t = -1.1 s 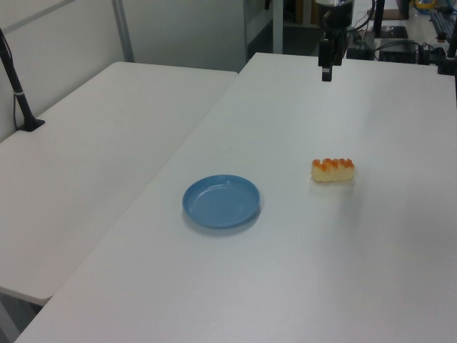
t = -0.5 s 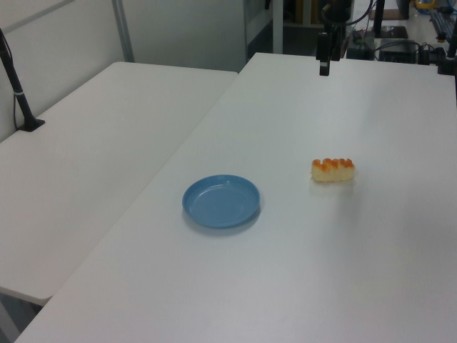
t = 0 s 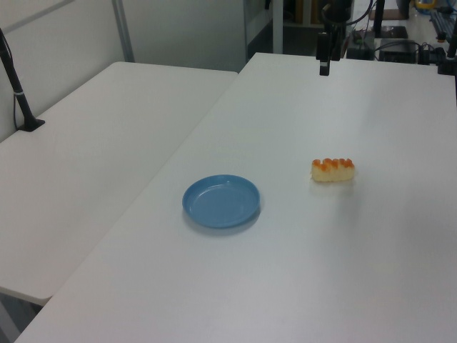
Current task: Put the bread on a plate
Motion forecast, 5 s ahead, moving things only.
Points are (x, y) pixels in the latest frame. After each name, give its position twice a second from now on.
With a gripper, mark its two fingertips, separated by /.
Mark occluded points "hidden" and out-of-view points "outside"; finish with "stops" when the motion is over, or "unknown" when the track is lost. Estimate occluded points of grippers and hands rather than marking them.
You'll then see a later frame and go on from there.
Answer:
bread roll with orange top: (333, 170) (333, 170) (333, 170) (333, 170) (333, 170) (333, 170) (332, 170) (326, 165) (286, 151) (245, 169) (224, 190)
gripper: (335, 62)/(324, 75) (334, 62)/(324, 76) (334, 63)/(324, 76) (333, 64)/(324, 78) (335, 91)/(330, 106) (326, 134)/(324, 153) (331, 161)/(333, 182) (329, 166)/(331, 177) (288, 149)/(286, 158) (245, 172)/(236, 182) (235, 181)/(219, 193)

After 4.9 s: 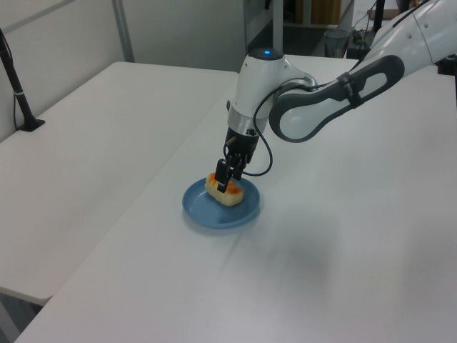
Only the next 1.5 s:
gripper: (234, 181)/(221, 192) (240, 165)/(221, 179) (289, 105)/(273, 121) (329, 63)/(317, 77)

